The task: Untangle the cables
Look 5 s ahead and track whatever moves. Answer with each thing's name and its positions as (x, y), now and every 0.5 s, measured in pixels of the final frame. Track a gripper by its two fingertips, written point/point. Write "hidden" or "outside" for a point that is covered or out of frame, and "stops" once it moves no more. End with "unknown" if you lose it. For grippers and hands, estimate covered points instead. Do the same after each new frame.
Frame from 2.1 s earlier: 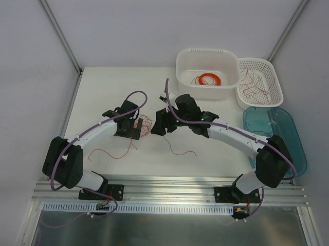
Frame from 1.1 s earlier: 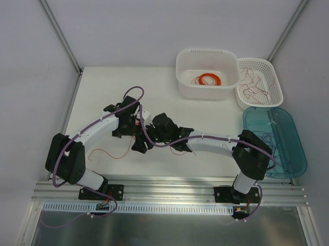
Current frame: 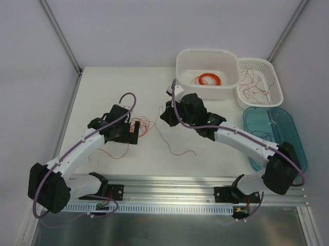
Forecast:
orange cable: (133, 133) (134, 133) (134, 133) (128, 123) (122, 112) (128, 112) (144, 124) (145, 125) (142, 124) (134, 120) (115, 114)
thin red cable: (156, 130) (159, 130) (160, 131) (154, 124) (148, 117) (148, 121) (158, 136) (162, 139) (163, 138) (164, 134) (172, 116)
robot's left gripper: (118, 139)/(137, 142) (123, 139)/(141, 142) (133, 126)/(145, 127) (127, 108)/(127, 108) (89, 86)/(90, 86) (133, 106)/(134, 106) (151, 118)/(151, 118) (151, 117)/(152, 117) (150, 117)/(151, 117) (130, 108)/(130, 108) (100, 106)/(101, 106)
robot's right gripper: (160, 117)/(160, 117) (187, 122)/(187, 122) (191, 129)/(191, 129) (212, 124)/(212, 124) (236, 115)/(236, 115) (209, 122)/(218, 122) (174, 125)/(182, 122) (161, 130)/(168, 128) (164, 136)/(168, 134) (187, 127)/(187, 127) (243, 102)/(243, 102)

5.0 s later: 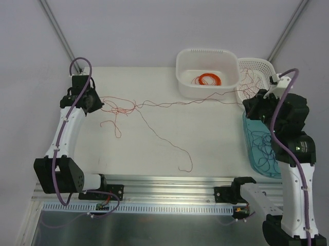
orange cable: (114, 113) (110, 118) (112, 125) (120, 127) (124, 131) (122, 132) (120, 131) (116, 128) (107, 131) (112, 133) (113, 133)
thin red cable: (172, 115) (185, 115) (195, 128) (186, 139) (188, 138) (189, 137) (191, 135) (195, 131) (203, 128) (208, 133) (208, 136)
robot's left gripper: (100, 106)/(100, 106) (92, 118)/(93, 117) (100, 117)/(101, 116) (114, 120)/(114, 119) (117, 123)/(118, 123) (116, 123)/(117, 123) (108, 124)/(109, 123) (105, 121)/(105, 121) (98, 124)/(99, 124) (108, 125)/(112, 123) (112, 133)/(126, 129)
robot's right gripper: (245, 101)/(245, 101) (265, 94)/(265, 94) (228, 108)/(228, 108) (195, 130)/(205, 126) (159, 154)/(165, 146) (156, 161)/(157, 158) (171, 143)/(171, 143) (193, 123)/(193, 123) (201, 109)/(201, 109) (204, 119)/(204, 119) (204, 133)/(218, 133)

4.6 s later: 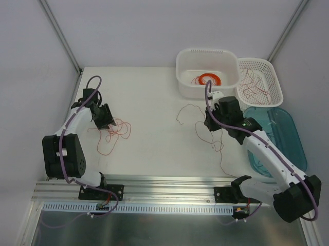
thin red cable: (208, 134) (208, 136) (209, 138) (209, 138) (209, 138) (217, 120) (247, 73) (267, 70) (271, 69) (265, 77) (257, 85)
robot's left gripper: (109, 127)/(115, 124) (113, 134)/(126, 131) (114, 133)/(127, 131) (111, 132)/(126, 130) (111, 132)/(126, 130) (110, 132)/(125, 130) (110, 132)/(124, 130) (110, 134)/(125, 131) (111, 135)/(125, 133) (111, 137)/(126, 134) (112, 138)/(126, 135)
robot's right gripper: (205, 122)/(205, 122) (203, 133)/(219, 132) (191, 130)/(206, 124) (190, 138)/(204, 132) (199, 136)/(199, 136) (211, 91)/(211, 91) (264, 39)/(264, 39) (288, 22)/(288, 22) outside (286, 31)/(286, 31) (269, 67)/(269, 67)

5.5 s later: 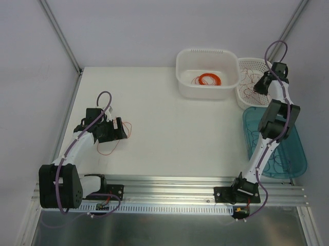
thin red cable: (257, 87) (244, 89) (238, 90) (238, 90) (238, 90) (238, 90) (238, 90) (238, 90) (238, 90) (237, 89) (235, 87)
large white plastic tub: (208, 74) (195, 75) (186, 75) stops
white perforated basket: (259, 84) (245, 85) (237, 85) (235, 86) stops
robot's right gripper: (254, 90)/(255, 91) (226, 89)/(226, 89) (217, 87)/(226, 92) (248, 70)/(261, 77) (262, 90)/(272, 101) (262, 100)/(263, 111) (263, 94)/(262, 102) (263, 95)/(261, 103) (259, 100)/(258, 105) (261, 101)/(261, 101) (242, 72)/(242, 72)

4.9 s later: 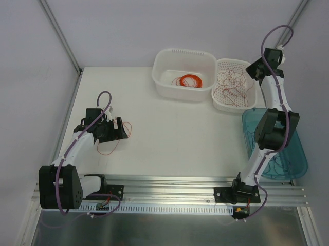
orange cable: (113, 133) (113, 133) (113, 133) (113, 133) (113, 133) (113, 133) (122, 131) (156, 124) (157, 124) stops
robot's left gripper: (113, 139)/(127, 136) (113, 139)/(127, 136) (113, 138)/(127, 136) (110, 136)/(124, 132) (106, 128)/(118, 123) (109, 119)/(118, 118) (128, 116)/(129, 116) (152, 102)/(152, 102) (156, 101)/(157, 101) stops
robot's right gripper: (248, 71)/(248, 71) (226, 100)/(227, 101) (228, 83)/(240, 91) (225, 85)/(242, 91) (197, 130)/(214, 128) (191, 135)/(207, 131) (179, 135)/(194, 133) (169, 130)/(182, 130) (170, 131)/(181, 132) (164, 123)/(175, 128) (162, 125)/(166, 128)

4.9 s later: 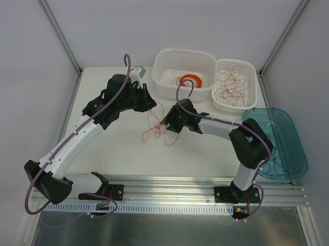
orange cable: (158, 125) (163, 126) (170, 109) (174, 122) (171, 145) (164, 148) (164, 148) (164, 148) (165, 146) (169, 134) (188, 125)
robot's left gripper: (156, 103)/(156, 103) (132, 94)/(133, 94) (103, 96)/(104, 95) (118, 112)/(119, 112) (121, 131)/(125, 130) (132, 136)/(145, 135) (146, 137)/(157, 137) (155, 140)/(165, 143) (161, 138)/(161, 138) (117, 122)/(118, 122) (89, 118)/(89, 118)
robot's right gripper: (161, 123)/(167, 128) (178, 132)/(178, 132) (202, 117)/(202, 117) (210, 112)/(210, 112) (202, 138)/(209, 138) (189, 142)/(199, 140) (189, 156)/(196, 157) (187, 156)/(190, 156) (190, 157)/(190, 157) (220, 115)/(220, 115) (256, 106)/(256, 106)

